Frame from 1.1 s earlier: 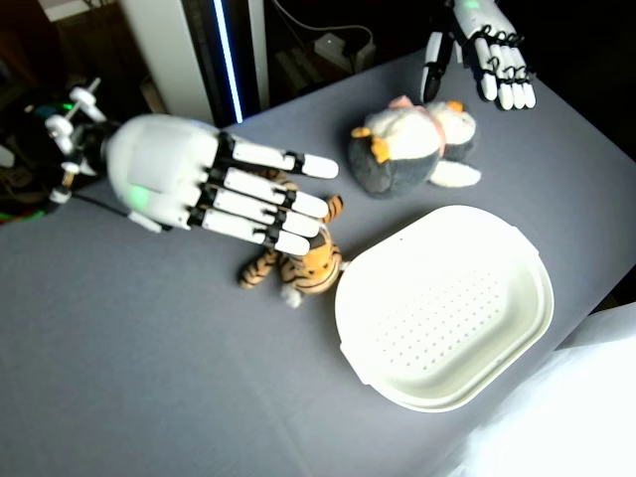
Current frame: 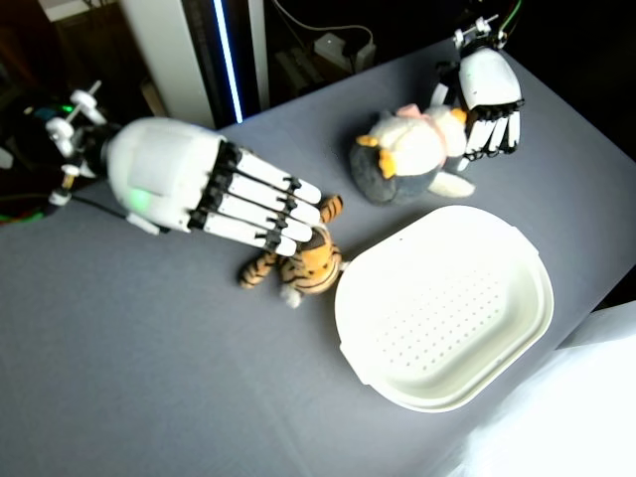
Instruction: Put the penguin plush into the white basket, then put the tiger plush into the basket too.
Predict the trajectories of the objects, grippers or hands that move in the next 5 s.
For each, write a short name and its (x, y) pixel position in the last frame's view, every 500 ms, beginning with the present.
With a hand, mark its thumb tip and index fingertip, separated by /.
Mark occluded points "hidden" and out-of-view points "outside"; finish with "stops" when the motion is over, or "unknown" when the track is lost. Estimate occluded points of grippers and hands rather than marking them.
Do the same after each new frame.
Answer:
grey and white penguin plush: (412, 155) (442, 134) (465, 162) (484, 225) (492, 249) stops
orange striped tiger plush: (281, 235) (281, 235) (281, 235) (281, 235) (281, 235) (281, 235) (278, 235) (278, 240) (291, 250) (294, 251) (292, 246)
left robot hand: (256, 171)/(319, 196) (256, 171)/(319, 196) (255, 171)/(318, 197) (253, 171)/(317, 198) (254, 155)/(322, 170) (255, 143)/(323, 144) (258, 179)/(305, 184) (291, 181)/(335, 180) (345, 157)/(407, 146) (347, 151)/(414, 141) (316, 157)/(378, 153)
right robot hand: (434, 111)/(464, 162) (462, 83)/(503, 131) (483, 103)/(548, 147) (501, 154)/(597, 192) (478, 151)/(581, 168) (435, 115)/(535, 101) (427, 96)/(538, 64) (427, 91)/(540, 58) (427, 91)/(540, 62) (426, 92)/(538, 65) (424, 93)/(534, 67)

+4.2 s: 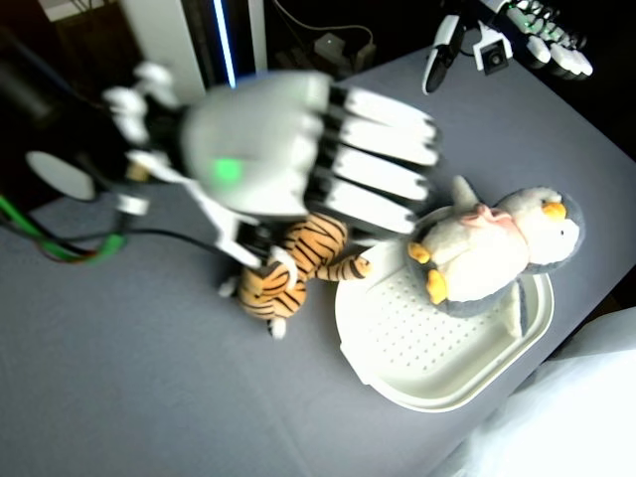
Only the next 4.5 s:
orange striped tiger plush: (296, 254) (293, 249) (290, 244) (288, 241) (279, 238) (265, 230) (303, 246) (383, 294) (392, 305) (397, 312)
left robot hand: (366, 147)/(435, 133) (335, 153)/(399, 146) (304, 159)/(364, 158) (279, 171)/(332, 176) (280, 195)/(322, 205) (289, 186)/(333, 189) (343, 185)/(393, 177) (427, 220)/(483, 220) (437, 214)/(497, 233) (443, 211)/(505, 241)
right robot hand: (427, 91)/(540, 64) (426, 92)/(536, 66) (424, 93)/(533, 68) (422, 93)/(530, 70) (422, 92)/(529, 71) (421, 91)/(531, 70) stops

